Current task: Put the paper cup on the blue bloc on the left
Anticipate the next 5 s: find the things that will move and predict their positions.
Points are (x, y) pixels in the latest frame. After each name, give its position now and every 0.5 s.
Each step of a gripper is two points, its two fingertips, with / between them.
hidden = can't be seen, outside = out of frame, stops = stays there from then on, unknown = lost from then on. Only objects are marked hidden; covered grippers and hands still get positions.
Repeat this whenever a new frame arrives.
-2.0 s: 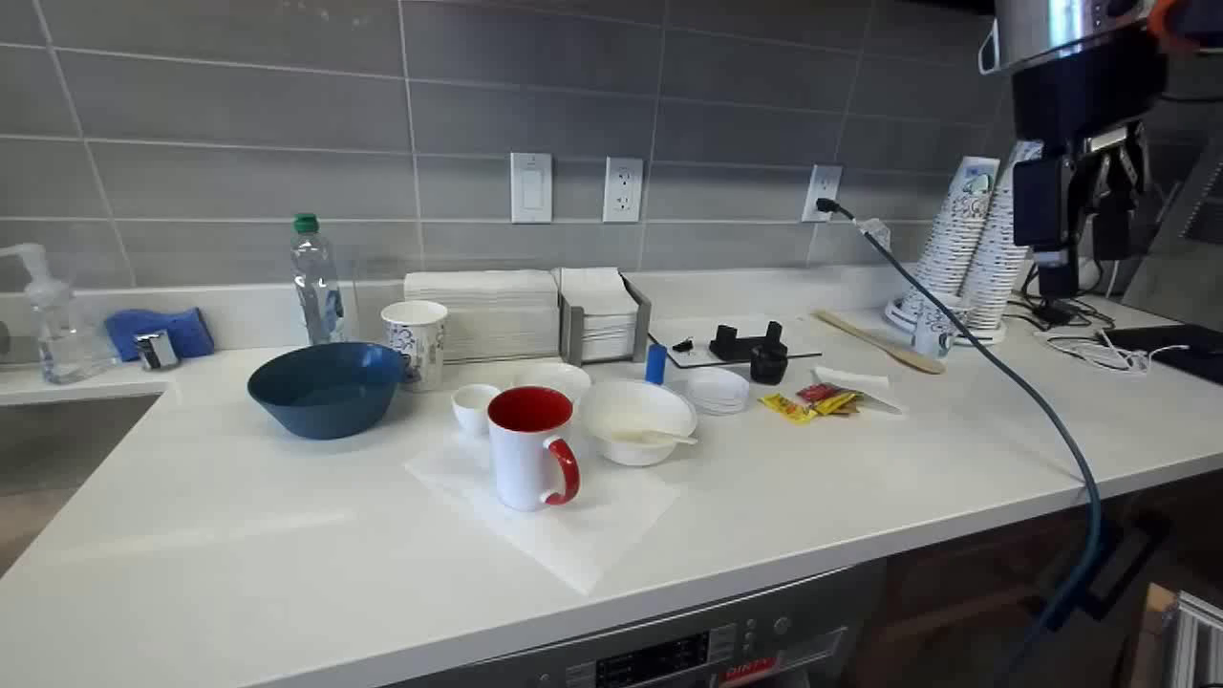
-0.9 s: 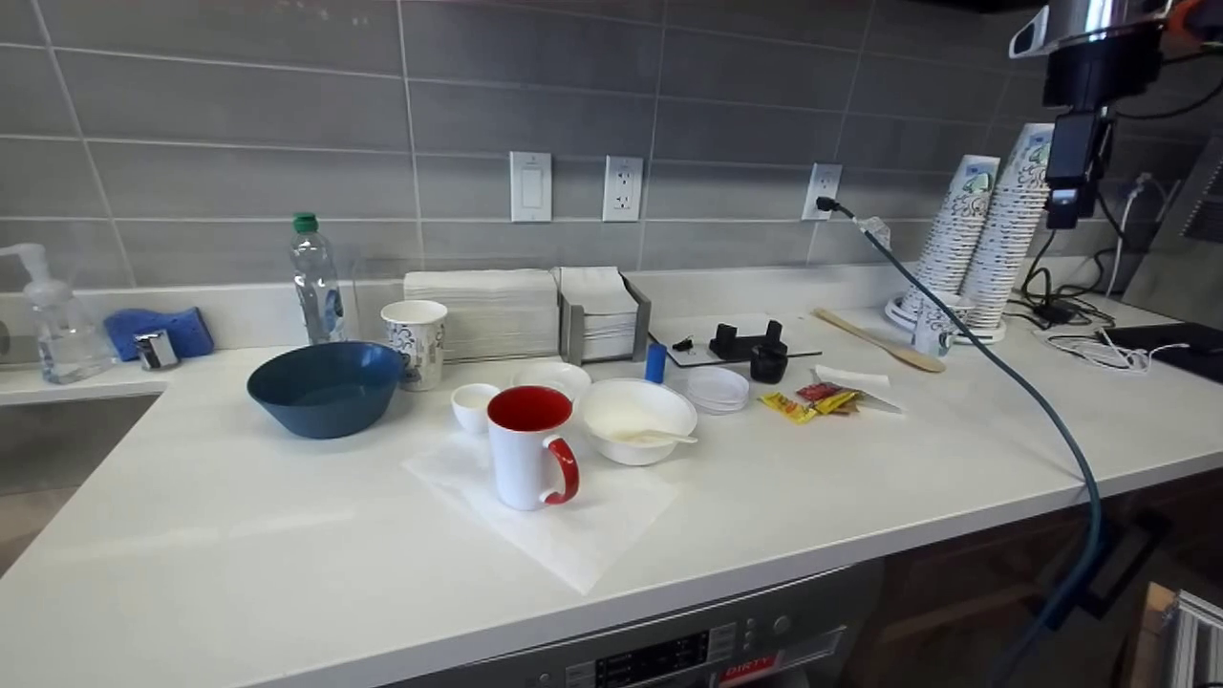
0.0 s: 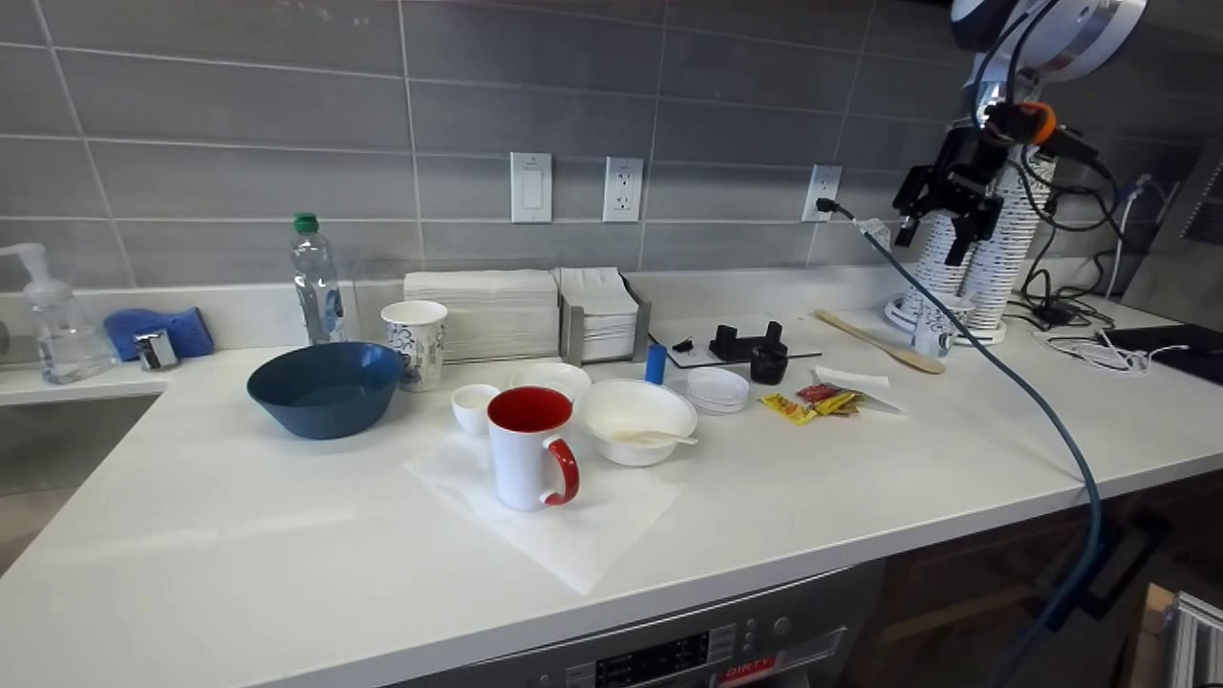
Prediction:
gripper: (954, 266)/(907, 249) (950, 267)/(901, 251) (947, 268)/(895, 254) (975, 283)/(919, 270) (989, 267)/(933, 257) (983, 260)/(928, 255) (953, 285)/(901, 281) (947, 295)/(896, 292) (947, 301)/(898, 298) (934, 310)/(911, 309) (943, 312)/(941, 312)

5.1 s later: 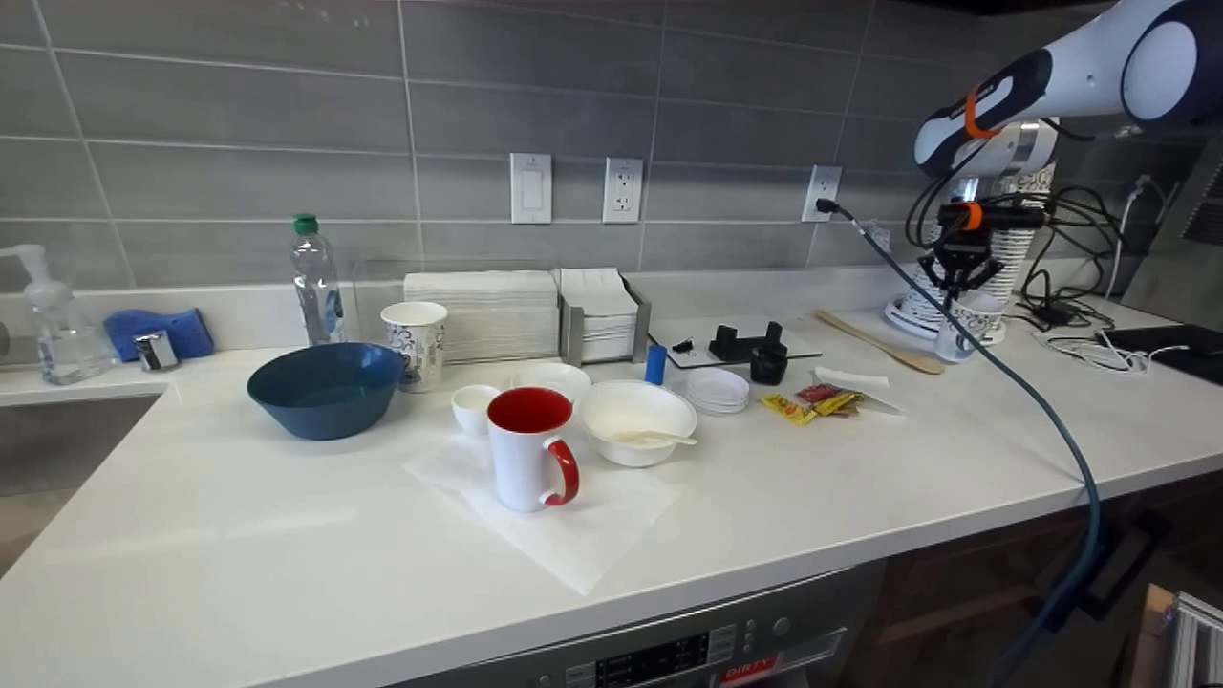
patterned paper cup: (965, 329) (1004, 310) (1040, 289) (1045, 271) (1002, 275) (956, 298) (912, 314) (889, 293) (866, 271) (799, 259) (755, 254)
gripper: (951, 310)/(950, 310) (983, 293)/(981, 293) (1025, 266)/(1023, 266) (1034, 245)/(1031, 245) (984, 246)/(981, 246) (927, 275)/(924, 275) (899, 297)/(897, 297) (900, 296)/(897, 296) (850, 256)/(848, 256) (787, 246)/(785, 246) (756, 241)/(755, 243)

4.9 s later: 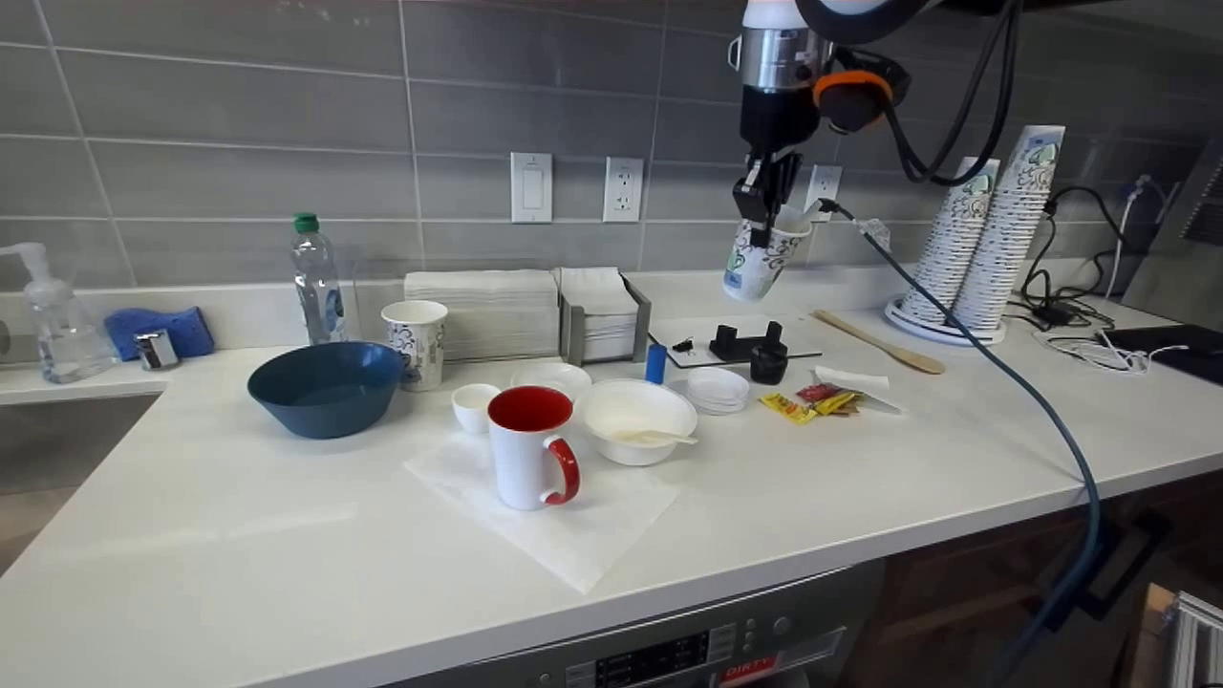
patterned paper cup: (761, 254) (716, 254) (686, 271) (689, 275) (691, 280) (685, 285) (670, 292) (665, 304) (663, 310) stops
gripper: (760, 242)/(759, 243) (726, 245)/(725, 246) (700, 260)/(700, 261) (703, 265)/(703, 266) (699, 270)/(699, 271) (691, 273)/(691, 274) (675, 279)/(675, 280) (670, 292)/(670, 293) (667, 297)/(667, 298) stops

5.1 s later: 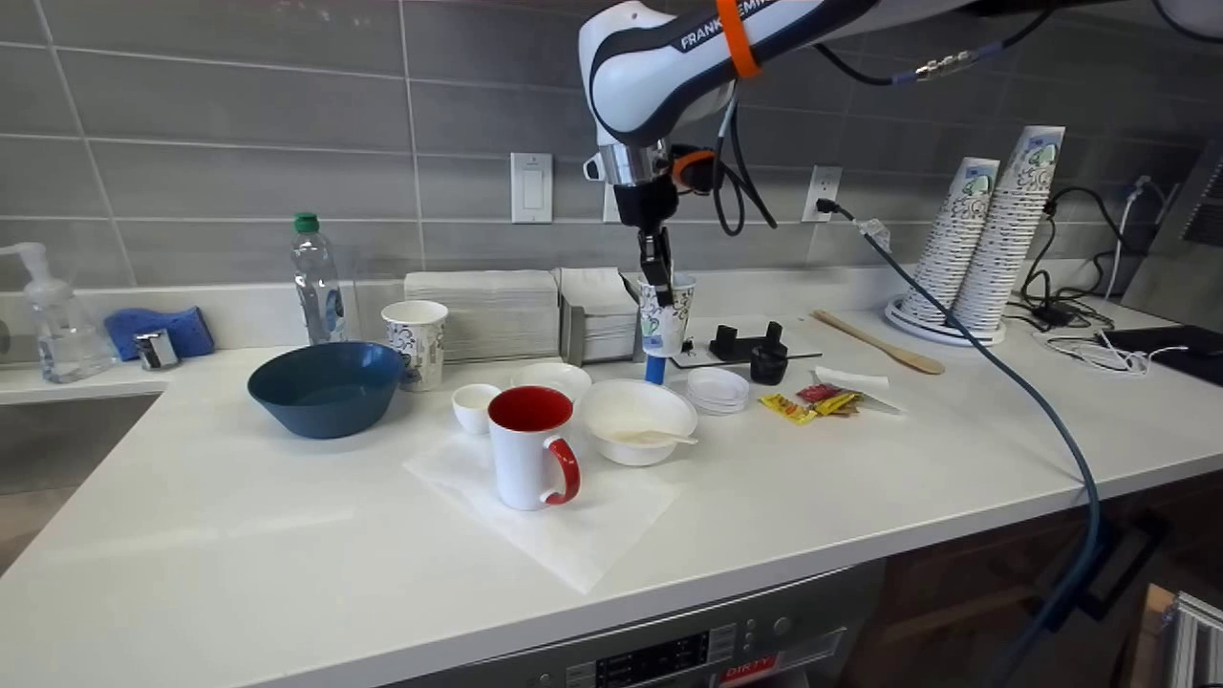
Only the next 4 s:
gripper: (668, 302)/(668, 303) (665, 302)/(665, 303) (665, 304)/(665, 305) (664, 306)/(664, 307) (664, 304)/(663, 311) (665, 294)/(660, 315) (672, 279)/(666, 305) (692, 279)/(674, 298) (739, 273)/(709, 282)

